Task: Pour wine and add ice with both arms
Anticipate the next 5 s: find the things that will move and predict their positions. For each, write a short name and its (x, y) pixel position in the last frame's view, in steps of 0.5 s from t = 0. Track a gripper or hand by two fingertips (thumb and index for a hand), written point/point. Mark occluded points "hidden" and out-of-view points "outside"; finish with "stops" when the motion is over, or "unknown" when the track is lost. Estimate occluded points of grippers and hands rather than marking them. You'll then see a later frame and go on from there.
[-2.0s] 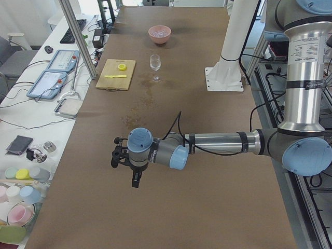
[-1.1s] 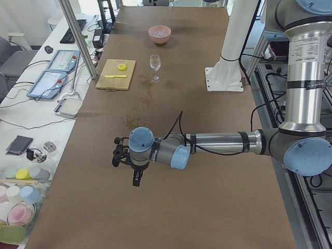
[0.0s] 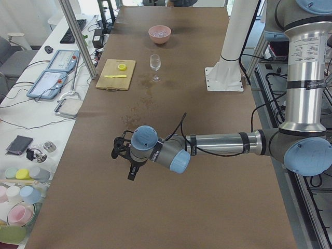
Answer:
hand on the left: (168, 6)/(170, 8) outside outside outside outside outside outside outside (44, 15)/(44, 18) (46, 16)/(48, 20) (48, 17)/(50, 21)
robot's left gripper: (133, 176)/(139, 159) (129, 169)/(138, 153) (130, 156)/(137, 140) (131, 149)/(138, 135) (121, 150)/(130, 136) (117, 153)/(125, 139) (116, 147)/(123, 133) (118, 145)/(124, 131) (120, 145)/(126, 132) (122, 150)/(128, 137) (121, 151)/(126, 139)

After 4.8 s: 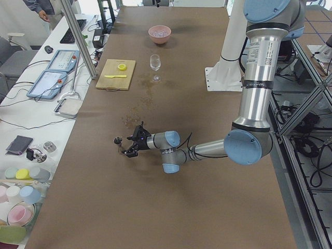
steel jigger: (120, 145) (120, 145) (120, 145) (120, 145) (120, 145) (118, 138) (116, 130) (124, 110) (135, 88) (146, 67) (148, 64)
hand on the left: (48, 17)/(50, 21) outside outside outside (52, 45)/(52, 49) (53, 46)/(52, 50) (53, 47)/(51, 51) (57, 41)/(56, 44) (62, 33)/(63, 36) (67, 25)/(69, 28) (63, 32)/(64, 35)
robot's left gripper: (122, 152)/(127, 139) (119, 151)/(124, 139) (117, 152)/(122, 140) (117, 153)/(121, 142) (115, 152)/(118, 143) (115, 149)/(116, 145) (112, 136)/(113, 133) (111, 114)/(113, 111) (125, 89)/(127, 87) (140, 70)/(142, 68) (148, 66)/(150, 65)

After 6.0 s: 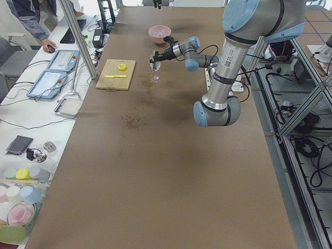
steel jigger: (153, 59) (151, 60) (150, 61) (149, 62) (149, 62) (149, 62) (147, 64) (139, 78) (131, 92) (122, 106) (121, 132)
hand on the left: (56, 47)/(52, 51) (55, 47)/(52, 51) (54, 46)/(51, 51) (54, 46)/(51, 51) (54, 46)/(51, 51) (54, 46)/(51, 51) (54, 46)/(51, 51) (54, 43)/(50, 48) (53, 40)/(49, 45) (53, 37)/(48, 41) (66, 11)/(68, 14)
robot's left gripper: (150, 62)/(152, 63) (150, 60)/(152, 61) (149, 60)/(151, 62) (146, 60)/(148, 62) (145, 62)/(147, 65) (145, 62)/(147, 65) (145, 61)/(147, 63) (141, 63)/(143, 64) (129, 79)/(131, 78) (117, 111)/(119, 108) (118, 137)/(120, 134)

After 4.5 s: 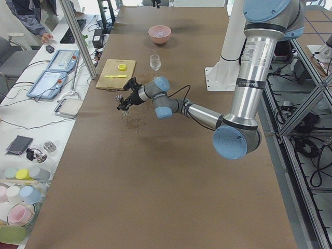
steel jigger: (122, 105) (121, 132) (124, 142) (125, 144) stops
hand on the left: (52, 37)/(48, 42) (65, 11)/(68, 14) (78, 4)/(80, 6) outside outside outside outside outside outside outside outside
hand on the right: (79, 15)/(84, 13) (79, 13)/(83, 12) (80, 1)/(82, 2) outside outside outside outside outside outside outside outside
robot's left gripper: (118, 110)/(119, 108) (118, 137)/(120, 133) (121, 144)/(122, 141) (120, 145)/(123, 139) (121, 148)/(127, 136) (126, 149)/(132, 135) (124, 152)/(130, 136) (127, 160)/(132, 143) (131, 173)/(137, 157) (132, 176)/(138, 159) (133, 177)/(139, 160)
robot's right gripper: (158, 10)/(155, 8) (159, 9)/(155, 8) (159, 9)/(155, 7) (159, 9)/(155, 7) (159, 9)/(155, 8) (159, 9)/(155, 7) (159, 8)/(155, 7) (158, 6)/(154, 4) (159, 4)/(155, 3) (164, 10)/(161, 10) (163, 23)/(160, 21)

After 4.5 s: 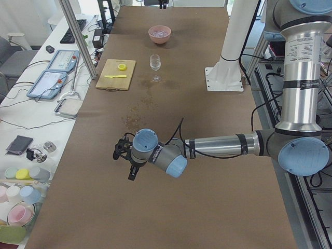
clear ice cube: (161, 34) (161, 34) (161, 34) (161, 34) (161, 34) (160, 34) (158, 33) (154, 38) (150, 44) (149, 48) (150, 52)
robot's left gripper: (132, 175)/(138, 159) (133, 176)/(139, 160) (133, 177)/(139, 160) (134, 178)/(140, 161) (134, 178)/(140, 161) (134, 178)/(140, 161) (134, 178)/(140, 161) (134, 179)/(140, 162) stops
robot's right gripper: (164, 10)/(161, 10) (163, 23)/(160, 20) (163, 30)/(161, 26) (162, 34)/(159, 30) (162, 35)/(160, 33) (161, 36)/(161, 35) (157, 34)/(156, 34) (150, 38)/(150, 37) (147, 48)/(147, 47) (145, 54)/(146, 53) (150, 54)/(151, 53)

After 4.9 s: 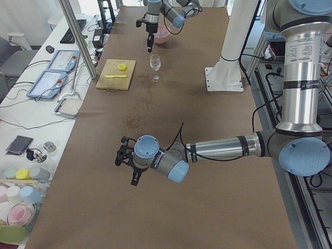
clear ice cube: (149, 52) (152, 54) (154, 56) (154, 61) (155, 65) stops
robot's left gripper: (134, 180)/(140, 163) (134, 181)/(140, 163) (134, 181)/(140, 163) (133, 179)/(138, 162) (129, 176)/(135, 159) (127, 174)/(133, 157) (128, 175)/(134, 158) (127, 169)/(133, 152) (131, 174)/(136, 157) (132, 175)/(137, 158) (133, 179)/(138, 162)
robot's right gripper: (150, 53)/(150, 52) (153, 55)/(153, 54) (152, 55)/(154, 53) (154, 44)/(155, 41) (153, 29)/(153, 26) (159, 18)/(157, 14) (163, 15)/(160, 11) stops

